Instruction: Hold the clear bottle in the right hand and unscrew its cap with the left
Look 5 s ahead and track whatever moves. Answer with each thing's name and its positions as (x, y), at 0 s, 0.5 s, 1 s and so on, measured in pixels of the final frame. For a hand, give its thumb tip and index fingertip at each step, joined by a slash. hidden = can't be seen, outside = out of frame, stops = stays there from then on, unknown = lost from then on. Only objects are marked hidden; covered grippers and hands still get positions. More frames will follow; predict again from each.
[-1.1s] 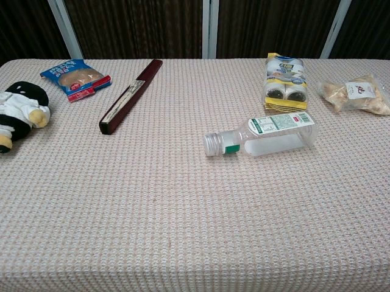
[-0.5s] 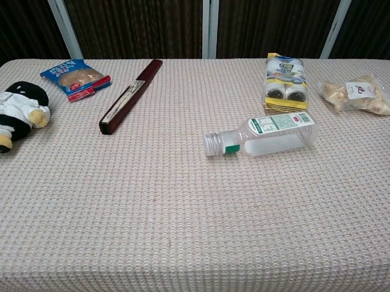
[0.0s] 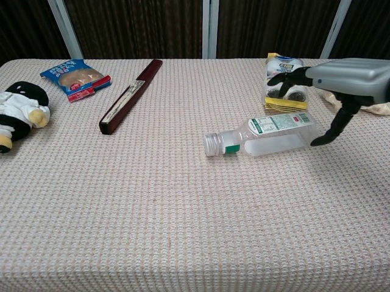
clear plastic bottle: (265, 135) (264, 134) (260, 130) (225, 90) (182, 79) (175, 77) (171, 78) (171, 76) (167, 81) (169, 81) (173, 82)
translucent white bottle cap: (209, 145) (207, 143) (200, 130) (163, 40) (111, 21) (101, 18) (94, 19) (93, 16) (89, 22) (92, 23) (96, 26)
left robot hand: outside outside outside outside (49, 41)/(56, 0) (70, 36)/(83, 0) (80, 27)/(97, 0) (79, 30)/(97, 0) (80, 27)/(101, 0) (76, 40)/(96, 0) (71, 43)/(93, 0)
right robot hand: (311, 144)/(268, 85) (281, 147)/(253, 111) (269, 142)/(254, 112) (239, 113)/(228, 82) (200, 106)/(189, 75) (194, 104)/(182, 73) (189, 105)/(177, 75) (190, 103)/(179, 73) (187, 108)/(175, 78) (190, 108)/(177, 78) (194, 109)/(181, 79)

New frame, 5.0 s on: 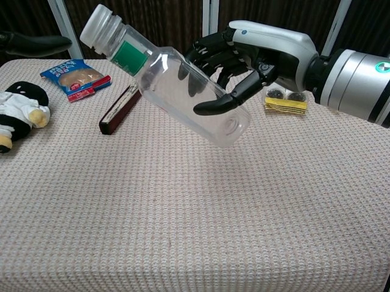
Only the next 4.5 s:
clear plastic bottle: (173, 82) (172, 83) (171, 82) (171, 83) (171, 83) (173, 82) (201, 92) (242, 107) (251, 124) (241, 141)
translucent white bottle cap: (96, 26) (94, 27) (94, 26) (94, 28) (93, 26) (90, 21) (61, 27) (52, 94) (72, 155) (83, 180)
left robot hand: (71, 43)/(93, 0) (76, 41)/(97, 0) (81, 42)/(105, 3) (83, 43)/(107, 8) (82, 40)/(105, 7) (79, 35)/(99, 1) (51, 41)/(72, 10) (44, 103)/(69, 60) (46, 133)/(68, 97) (28, 117)/(54, 56)
right robot hand: (194, 109)/(181, 79) (193, 109)/(180, 80) (192, 109)/(179, 79) (191, 109)/(178, 80) (191, 110)/(179, 80) (192, 109)/(181, 79) (218, 113)/(204, 83) (255, 121)/(239, 93) (262, 135)/(239, 97) (253, 148)/(220, 94)

